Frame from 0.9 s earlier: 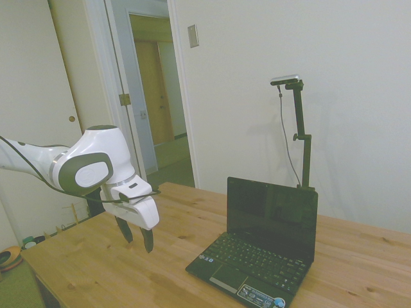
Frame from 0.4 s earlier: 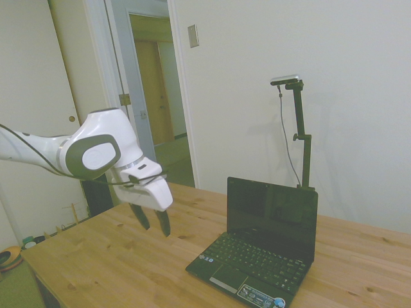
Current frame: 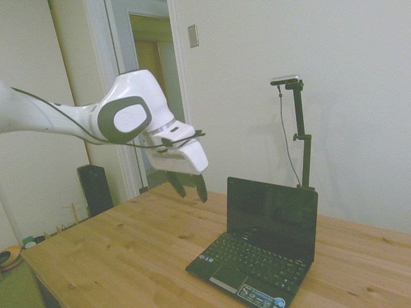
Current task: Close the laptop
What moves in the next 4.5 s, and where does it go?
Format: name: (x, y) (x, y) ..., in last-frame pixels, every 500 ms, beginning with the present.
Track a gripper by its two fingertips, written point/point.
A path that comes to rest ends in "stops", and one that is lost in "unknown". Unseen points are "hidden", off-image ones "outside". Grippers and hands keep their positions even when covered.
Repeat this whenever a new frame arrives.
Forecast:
black laptop: (259, 245) (259, 245) (259, 245) (259, 245) (259, 245) (258, 246) (258, 246) (256, 249) (251, 262) (250, 268)
gripper: (204, 199)/(185, 195) (246, 161)/(225, 163) (279, 152)/(256, 153) (300, 167)/(275, 163) (286, 182)/(264, 176) (285, 189)/(270, 184) (275, 193)/(270, 191) (253, 199)/(253, 199) (227, 228)/(227, 228) (208, 250)/(208, 250)

